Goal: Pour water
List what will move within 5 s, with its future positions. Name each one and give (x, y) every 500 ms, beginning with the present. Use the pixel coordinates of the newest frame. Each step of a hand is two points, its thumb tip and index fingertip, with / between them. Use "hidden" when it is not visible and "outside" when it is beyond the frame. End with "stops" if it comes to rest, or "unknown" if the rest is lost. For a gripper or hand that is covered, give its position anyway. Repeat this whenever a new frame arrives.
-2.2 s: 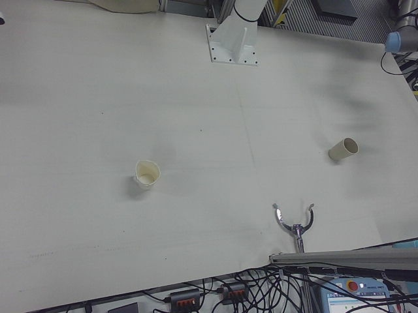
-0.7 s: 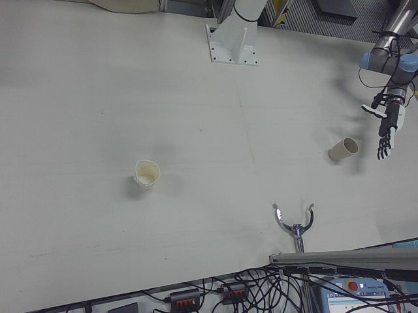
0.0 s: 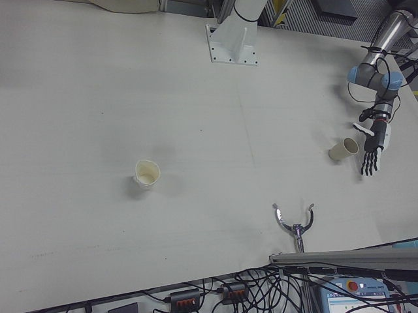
smooth beige paper cup: (344, 149) (344, 149) (344, 149) (344, 149) (344, 149) (344, 149) (344, 149) (344, 148) (344, 147) (348, 144) (353, 138)
right robot hand: (353, 125)/(377, 170) (350, 124)/(376, 169) (347, 124)/(375, 168) (344, 124)/(373, 167) (341, 127)/(366, 170) (338, 129)/(358, 172) (335, 131)/(352, 172) (334, 133)/(347, 163) (333, 135)/(343, 154) (337, 136)/(346, 152) (342, 131)/(352, 146)

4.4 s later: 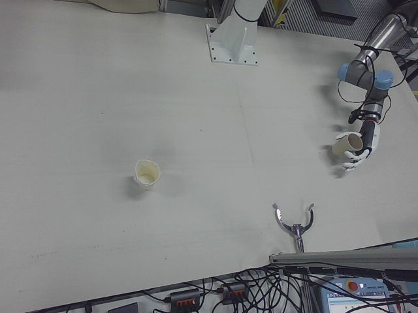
crumpled cream paper cup: (147, 175) (147, 175) (147, 175) (147, 175) (147, 175) (147, 175) (147, 175) (148, 174) (149, 172) (151, 170) (152, 167)
smooth beige paper cup: (347, 145) (352, 139) (357, 134) (360, 130) stops
left robot hand: outside outside outside (121, 143)/(87, 211) (145, 150)/(118, 208) (155, 154)/(132, 208) (160, 153)/(140, 205) (161, 155)/(148, 201) (157, 161)/(155, 195) (161, 160)/(158, 187) (164, 159)/(162, 180)
right robot hand: (336, 138)/(345, 153) (341, 132)/(350, 147) (346, 126)/(356, 142) (349, 122)/(360, 139) stops

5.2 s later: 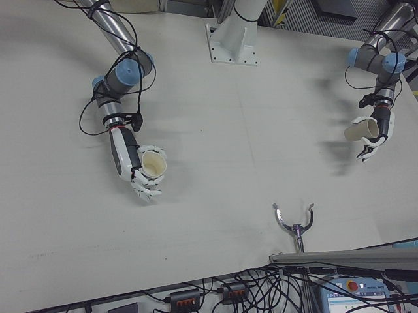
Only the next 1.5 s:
crumpled cream paper cup: (153, 166) (147, 161) (146, 153) (147, 143)
smooth beige paper cup: (361, 130) (359, 126) (339, 119) (308, 109)
left robot hand: (166, 158)/(163, 177) (167, 149)/(159, 171) (167, 142)/(158, 162) (166, 137)/(161, 151)
right robot hand: (351, 122)/(361, 138) (350, 118)/(359, 135) (330, 110)/(337, 127) (299, 98)/(304, 117)

